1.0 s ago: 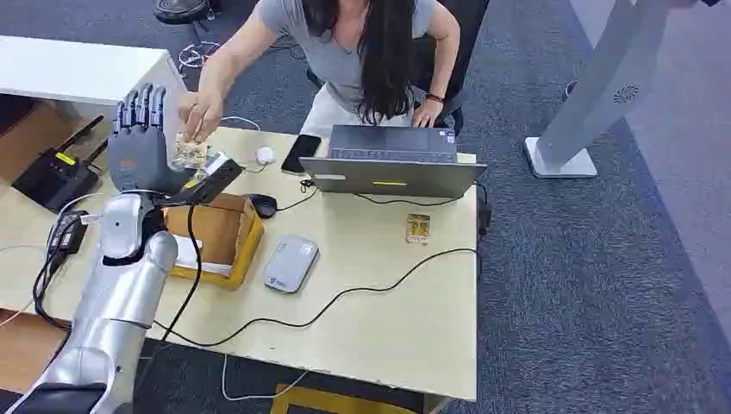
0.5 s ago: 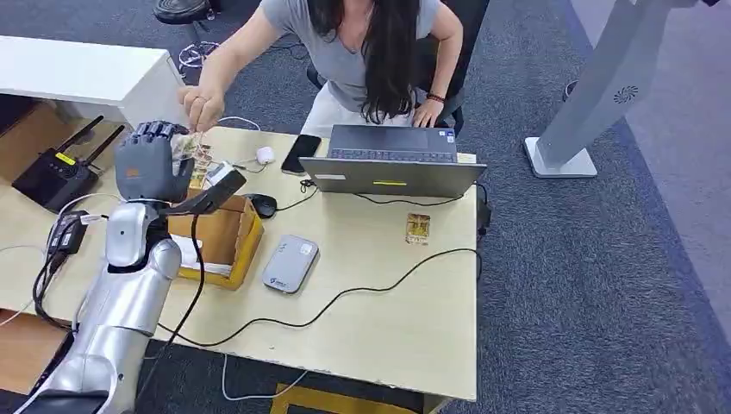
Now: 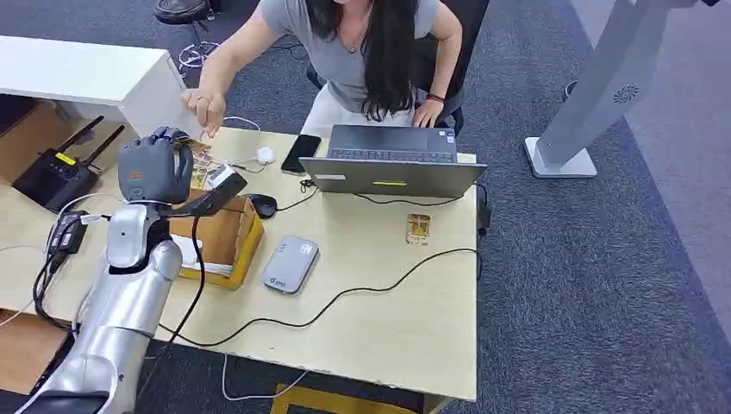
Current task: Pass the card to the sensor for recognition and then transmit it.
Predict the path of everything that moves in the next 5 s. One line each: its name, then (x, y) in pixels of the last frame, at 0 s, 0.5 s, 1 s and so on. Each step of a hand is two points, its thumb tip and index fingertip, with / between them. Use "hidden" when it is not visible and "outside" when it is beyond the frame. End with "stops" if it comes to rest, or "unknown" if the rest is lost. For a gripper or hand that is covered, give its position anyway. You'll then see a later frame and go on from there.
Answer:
gold patterned card: (187, 144) (274, 225) (276, 246) (274, 243) (265, 198) (234, 134) (255, 91) (254, 146) (249, 162) stops
gold patterned card: (198, 175) (195, 176) (174, 129) hidden hidden hidden hidden hidden hidden (188, 266) (189, 266)
robot hand: (186, 146)/(183, 135) (272, 222)/(271, 210) (275, 251)/(275, 235) (272, 247)/(271, 231) (265, 201)/(262, 185) (229, 136)/(226, 121) (228, 156)/(216, 96) (246, 241)/(230, 175) (208, 311)/(198, 243) (168, 301)/(153, 238) (165, 291)/(156, 230)
human hand on the left: (206, 126)/(210, 136) (203, 167)/(191, 177) (181, 140)/(173, 150) (206, 242)/(196, 255) (201, 181)/(182, 191) (220, 127)/(219, 142) (251, 86)/(255, 104) (261, 134)/(251, 144) (257, 145)/(243, 158) stops
human hand on the right: (415, 118)/(416, 127) (413, 118)/(415, 127) (416, 118)/(417, 127) (416, 118)/(418, 127) (417, 119)/(419, 127) (417, 117)/(417, 127) (419, 117)/(421, 127) (417, 116)/(421, 126) (421, 112)/(425, 123) (432, 97)/(440, 109) (435, 93)/(443, 102)

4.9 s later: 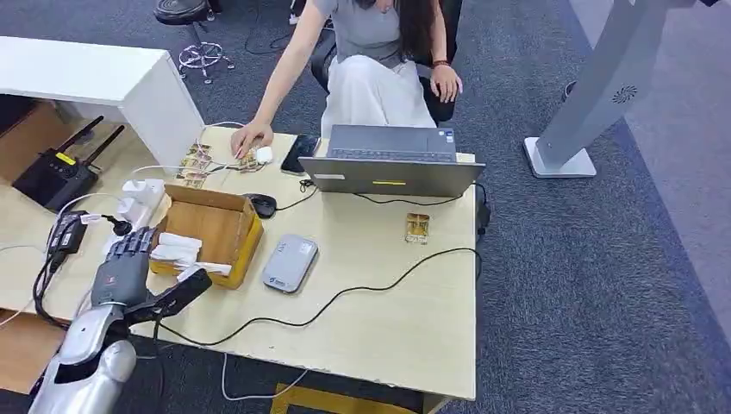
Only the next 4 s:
gold patterned card: (188, 266) (191, 264) (193, 262) (195, 260) (185, 181) (190, 138) (219, 148) (248, 159) (265, 165)
robot hand: (163, 294)/(153, 229) (172, 282)/(165, 234) (180, 270)/(177, 239) (188, 257)/(190, 244) (173, 178)/(172, 164) (169, 129)/(164, 105) (180, 126)/(168, 80) (192, 123)/(172, 55) (199, 121)/(175, 40)
human hand on the left: (255, 145)/(240, 159) (255, 145)/(240, 159) (255, 145)/(241, 158) (256, 145)/(241, 158) (259, 145)/(243, 157) (264, 146)/(248, 157) (269, 148)/(257, 158) (274, 151)/(265, 159) (278, 152)/(271, 159)

